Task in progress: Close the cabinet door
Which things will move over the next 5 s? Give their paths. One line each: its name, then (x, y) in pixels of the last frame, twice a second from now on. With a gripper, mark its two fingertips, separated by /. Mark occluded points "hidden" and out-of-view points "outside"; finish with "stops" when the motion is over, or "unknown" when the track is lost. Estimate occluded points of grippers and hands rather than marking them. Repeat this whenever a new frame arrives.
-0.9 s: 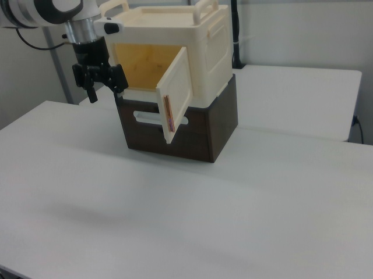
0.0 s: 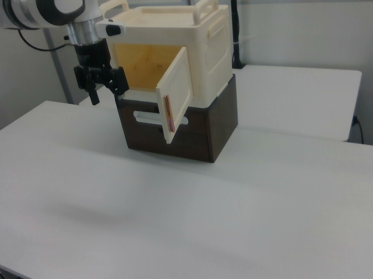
cream cabinet door: (175, 93) (175, 93) (175, 93) (175, 93) (175, 93) (175, 93) (173, 91) (165, 81) (156, 72) (153, 69) (153, 69)
gripper: (121, 107)/(98, 104) (112, 110)/(109, 110) (111, 108)/(111, 108) (121, 86)/(121, 86) (147, 71)/(147, 71) (184, 79)/(184, 79) (159, 78)/(159, 77) (124, 71)/(124, 71) (127, 70)/(127, 70) (137, 57)/(137, 57) (143, 53)/(143, 53)

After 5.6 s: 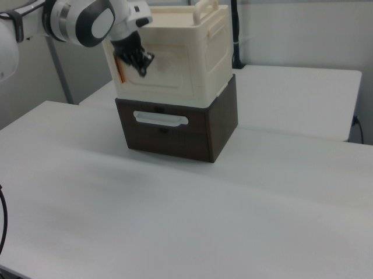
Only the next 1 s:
gripper: (144, 74)/(144, 74) (131, 105)/(131, 105) (116, 115)/(110, 114)

